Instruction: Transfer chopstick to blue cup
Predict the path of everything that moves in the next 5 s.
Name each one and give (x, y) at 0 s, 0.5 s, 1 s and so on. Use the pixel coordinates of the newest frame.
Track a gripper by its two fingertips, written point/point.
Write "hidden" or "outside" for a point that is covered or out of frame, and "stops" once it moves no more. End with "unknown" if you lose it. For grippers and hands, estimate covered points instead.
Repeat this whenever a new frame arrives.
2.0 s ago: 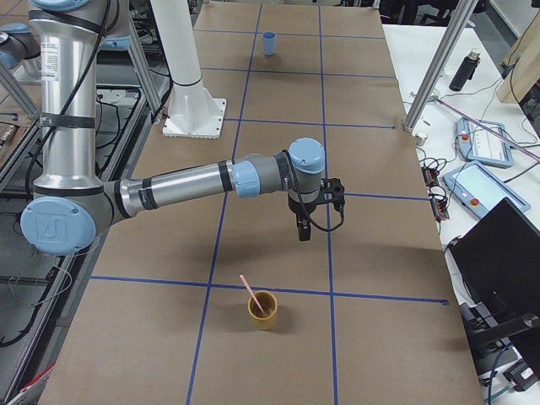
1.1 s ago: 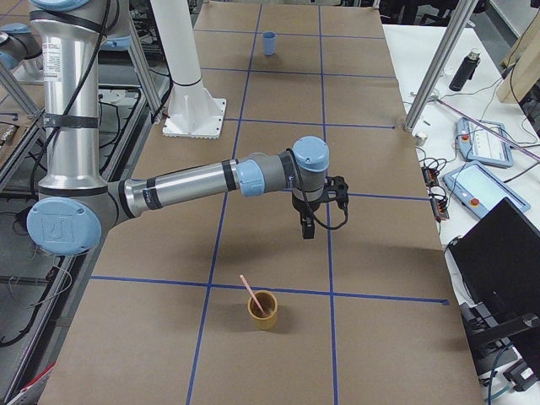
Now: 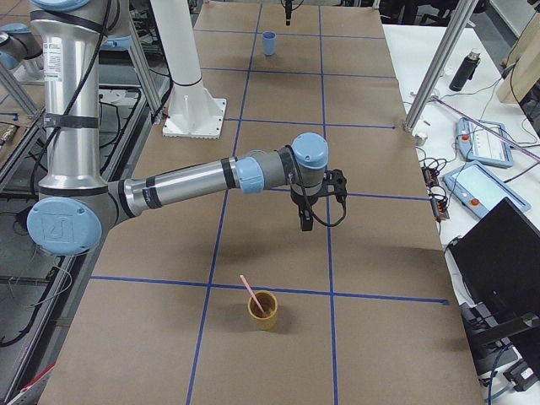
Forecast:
blue cup: (268, 43) (268, 43) (268, 43) (268, 43) (271, 46) (285, 65) (298, 83) (309, 105) (313, 113) stops
robot's left gripper: (286, 23)/(286, 30) (275, 27)/(274, 33) (271, 30)/(270, 36) (270, 33)/(269, 39) (271, 41)/(271, 41) (290, 53)/(290, 53) (297, 76)/(298, 76) (309, 102)/(309, 103) (313, 106)/(313, 106) (313, 104)/(314, 106) (313, 76)/(316, 82)

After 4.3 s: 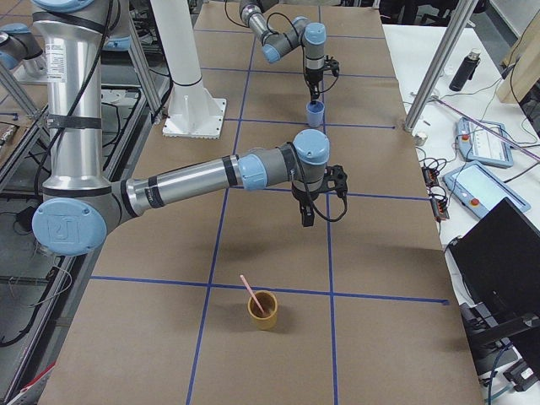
pink chopstick: (254, 296) (254, 296) (254, 296) (254, 296) (254, 296) (254, 296) (254, 296) (256, 296) (257, 292) (254, 286) (259, 268)
robot's left gripper: (313, 105)/(314, 106) (314, 88)/(316, 94) (315, 61)/(319, 68) stops
robot's right gripper: (301, 197)/(306, 223) (302, 197)/(306, 222) (289, 230)/(289, 260) (265, 260)/(255, 291) (266, 266)/(251, 296) (259, 265)/(244, 293) (255, 271)/(243, 294) (251, 281)/(248, 287) (250, 281)/(248, 283) (241, 269)/(240, 272) (240, 264)/(239, 267)

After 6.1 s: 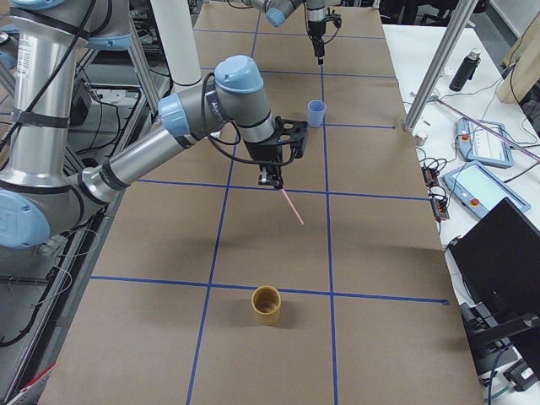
pink chopstick: (291, 205) (301, 137) (310, 91) (314, 90) (319, 91) (315, 105) hidden hidden hidden (314, 110) (314, 110)
robot's left gripper: (317, 59)/(320, 67) (320, 55)/(322, 63) (325, 46)/(325, 54) (324, 40)/(324, 48) (323, 41)/(323, 50) (323, 44)/(323, 53) (325, 37)/(325, 45) (319, 21)/(319, 28) (313, 20)/(314, 27) (313, 17)/(314, 25) (315, 13)/(313, 20)
robot's right gripper: (281, 183)/(281, 186) (308, 112)/(308, 114) (307, 65)/(306, 67) (312, 64)/(311, 66) (318, 76)/(318, 78) (322, 78)/(318, 87) (336, 88)/(329, 106) (343, 151)/(343, 173) (338, 178)/(341, 200) (336, 185)/(338, 207) (322, 193)/(322, 216)

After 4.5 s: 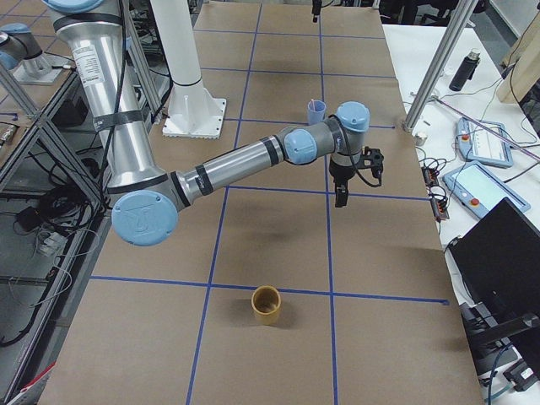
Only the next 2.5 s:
robot's left gripper: (313, 18)/(314, 25) (315, 13)/(313, 20) (316, 7)/(312, 15) outside/(312, 7) stops
robot's right gripper: (337, 184)/(339, 207) (323, 192)/(323, 216) (309, 195)/(310, 219) (303, 199)/(305, 224) (305, 198)/(308, 223) (310, 196)/(314, 220)

